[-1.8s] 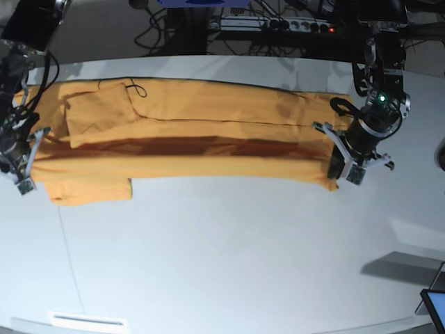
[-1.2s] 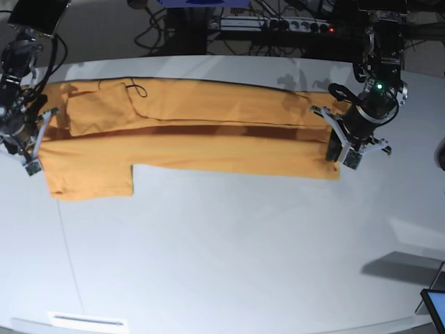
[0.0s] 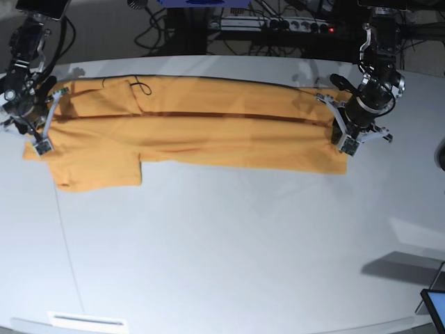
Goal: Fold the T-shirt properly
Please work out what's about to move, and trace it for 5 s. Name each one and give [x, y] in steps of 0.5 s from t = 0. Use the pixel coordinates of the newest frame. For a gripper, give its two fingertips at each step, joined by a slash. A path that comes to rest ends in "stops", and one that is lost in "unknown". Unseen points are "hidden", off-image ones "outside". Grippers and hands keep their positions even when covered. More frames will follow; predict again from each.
robot's left gripper: [335, 139]/[334, 138] [345, 142]/[338, 138] [367, 159]/[330, 140] [381, 173]/[342, 157] [372, 176]/[331, 161] [371, 176]/[330, 160] [311, 168]/[296, 162] [294, 142]/[287, 139] [306, 137]/[300, 136] [316, 123]/[311, 121] [334, 110]/[329, 108]
robot's right gripper: [38, 124]/[37, 125] [44, 113]/[17, 125] [41, 113]/[9, 125] [29, 122]/outside [23, 130]/outside [22, 125]/outside [22, 138]/outside [14, 141]/outside [4, 143]/[4, 143] [4, 140]/[4, 141] [5, 137]/[5, 137]

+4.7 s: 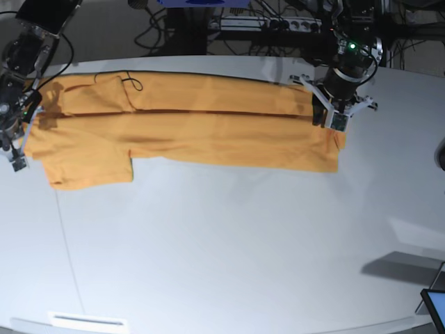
robot's left gripper: [319, 120]/[314, 119] [337, 107]/[332, 106] [310, 117]/[305, 116] [327, 123]/[322, 122] [325, 116]/[320, 114] [361, 113]/[356, 112] [323, 120]/[318, 119] [325, 139]/[319, 138] [349, 143]/[343, 143] stops
robot's right gripper: [5, 139]/[4, 139] [5, 137]/[5, 138] [5, 138]/[5, 138] [5, 138]/[5, 138] [6, 138]/[5, 138] [6, 137]/[5, 137] [6, 138]/[6, 138] [11, 166]/[10, 167] [40, 174]/[19, 182] [51, 179]/[31, 187] [57, 179]/[37, 187]

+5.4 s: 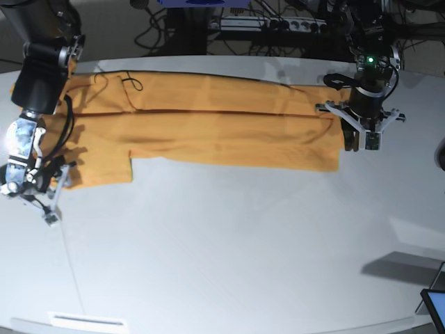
robot's right gripper: [64, 179]/[46, 186] [58, 183]/[57, 183] [49, 186]/[48, 187] [33, 171]/[32, 171] [40, 167]/[27, 172] [51, 167]/[21, 180] [39, 175]/[12, 180] [38, 177]/[14, 176] [42, 177]/[19, 175] [46, 176]/[24, 173] [52, 179]/[31, 175]

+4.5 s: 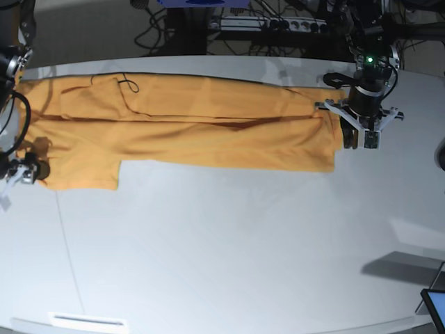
robot's right gripper: [46, 176]/[24, 173] [52, 179]/[31, 175] [57, 181]/[35, 177] [58, 182]/[35, 177] [61, 183]/[37, 179] [53, 182]/[53, 182] [49, 177]/[48, 177] [48, 166]/[47, 166] [64, 169]/[63, 169] [59, 153]/[58, 153] [54, 137]/[53, 137]

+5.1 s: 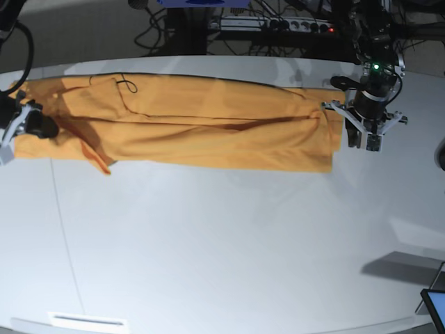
orange T-shirt: [174, 122] [174, 121] [174, 121] [174, 121] [174, 121] [174, 121] [174, 121] [174, 121] [174, 126] [143, 115] [138, 114]
robot's left gripper: [354, 142]/[349, 141] [355, 138]/[350, 137] [356, 144]/[351, 143] [356, 144]/[351, 144] [356, 143]/[351, 142] [356, 145]/[351, 144] [335, 151]/[330, 150] [324, 154]/[319, 153] [304, 137]/[299, 136] [315, 155]/[309, 153] [279, 154]/[273, 153]
robot's right gripper: [54, 134]/[54, 134] [57, 121]/[56, 121] [58, 105]/[58, 105] [55, 99]/[53, 99] [60, 94]/[49, 97] [30, 91]/[14, 93] [31, 119]/[30, 119] [86, 111]/[85, 111] [91, 115]/[90, 116] [56, 117]/[55, 117] [55, 120]/[55, 120]

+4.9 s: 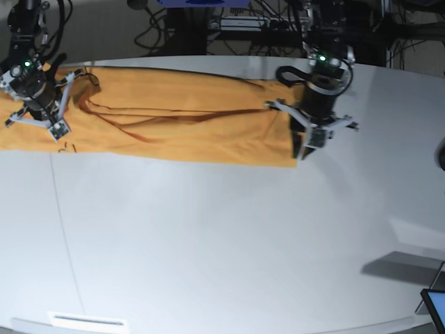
orange T-shirt: [138, 114] [138, 114] [141, 118] [144, 121] [155, 130] [162, 141] [164, 147] stops
robot's left gripper: [294, 154]/[289, 152] [265, 153]/[259, 151] [262, 134]/[257, 132] [271, 132]/[266, 130] [304, 142]/[299, 141] [307, 160]/[302, 159] [303, 165]/[298, 164] [364, 157]/[351, 159] [381, 144]/[372, 147] [379, 145]/[361, 147] [364, 138]/[348, 141]
robot's right gripper: [56, 117]/[56, 117] [20, 127]/[19, 127] [27, 116]/[27, 116] [35, 124]/[35, 124] [47, 135]/[47, 135] [53, 144]/[53, 145] [54, 147]/[54, 147] [55, 146]/[54, 146] stops

